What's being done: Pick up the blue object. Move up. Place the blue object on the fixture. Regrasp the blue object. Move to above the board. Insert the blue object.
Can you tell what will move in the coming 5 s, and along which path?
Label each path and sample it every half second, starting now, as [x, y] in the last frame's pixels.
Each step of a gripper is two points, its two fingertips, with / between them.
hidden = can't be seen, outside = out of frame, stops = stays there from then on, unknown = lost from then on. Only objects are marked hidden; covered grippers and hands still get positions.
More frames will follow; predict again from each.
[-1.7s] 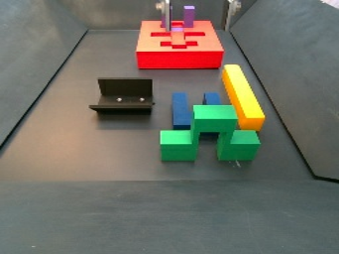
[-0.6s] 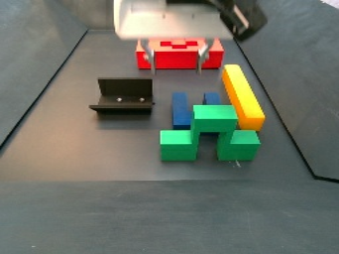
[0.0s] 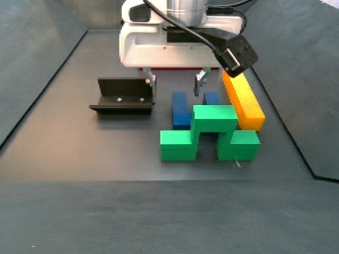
blue U-shaped block: [199, 115] [199, 115] [198, 115] [198, 115] [200, 115] [201, 112] [202, 103] [208, 104] [215, 111] [219, 114] [217, 102]
gripper: [155, 93]/[193, 94] [156, 99]/[193, 99] [157, 102]/[194, 102] [168, 102]/[184, 102] [170, 102]/[186, 102] [169, 102]/[185, 102] [167, 98]/[184, 98] [174, 91]/[191, 91] [184, 102]/[201, 101] [187, 105]/[203, 103] [183, 94]/[200, 93]

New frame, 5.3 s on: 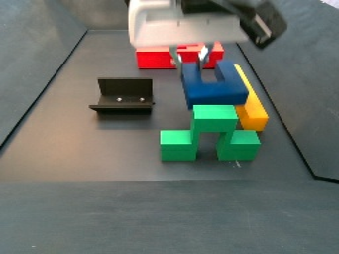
blue U-shaped block: [215, 85] [205, 54] [181, 49] [168, 58] [156, 68] [147, 74] [130, 74] [124, 72] [118, 77] [115, 83] [115, 83]
gripper: [178, 77]/[197, 75] [165, 42]/[185, 41] [149, 31]/[170, 33] [137, 38]/[157, 40] [129, 50]/[147, 50] [118, 57]/[136, 58] [104, 52]/[122, 55] [97, 52]/[115, 54] [92, 59]/[110, 61] [76, 57]/[115, 61] [70, 31]/[110, 37]

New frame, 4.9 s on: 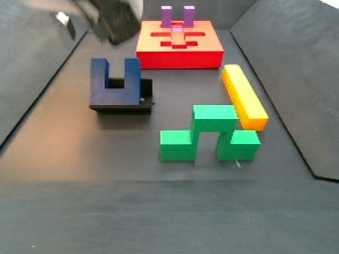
blue U-shaped block: [115, 83] [115, 83] [115, 83] [115, 83] [115, 83] [115, 83] [115, 83] [115, 83] [115, 83] [112, 83] [107, 82]
gripper: [71, 35]/[111, 40] [54, 23]/[97, 31] [37, 10]/[81, 24] [35, 6]/[77, 19] [38, 9]/[84, 18] [53, 12]/[97, 17] [72, 25]/[112, 25] [72, 46]/[111, 42] [75, 65]/[112, 62] [73, 74]/[109, 72] [83, 73]/[99, 73]

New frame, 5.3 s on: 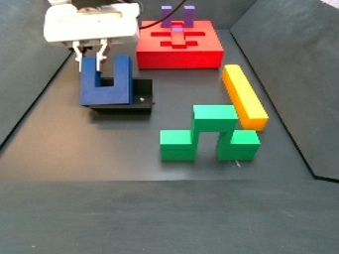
blue U-shaped block: [106, 81] [106, 83] [101, 69] [87, 22] hidden hidden hidden hidden hidden hidden [169, 23]
gripper: [82, 72]/[98, 71] [82, 73]/[98, 73] [77, 64]/[93, 64] outside outside outside outside outside outside outside [147, 14]/[161, 14]

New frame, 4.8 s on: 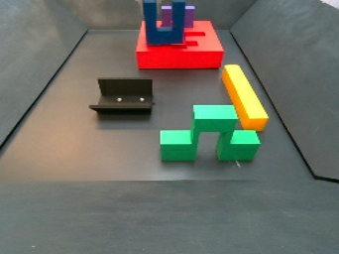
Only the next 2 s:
blue U-shaped block: [165, 23] [176, 24] [177, 25] [179, 25] [182, 25]
gripper: [141, 11]/[155, 11] [153, 14]/[168, 14] [154, 14]/[168, 14] [155, 14]/[170, 15] [157, 15]/[171, 15]

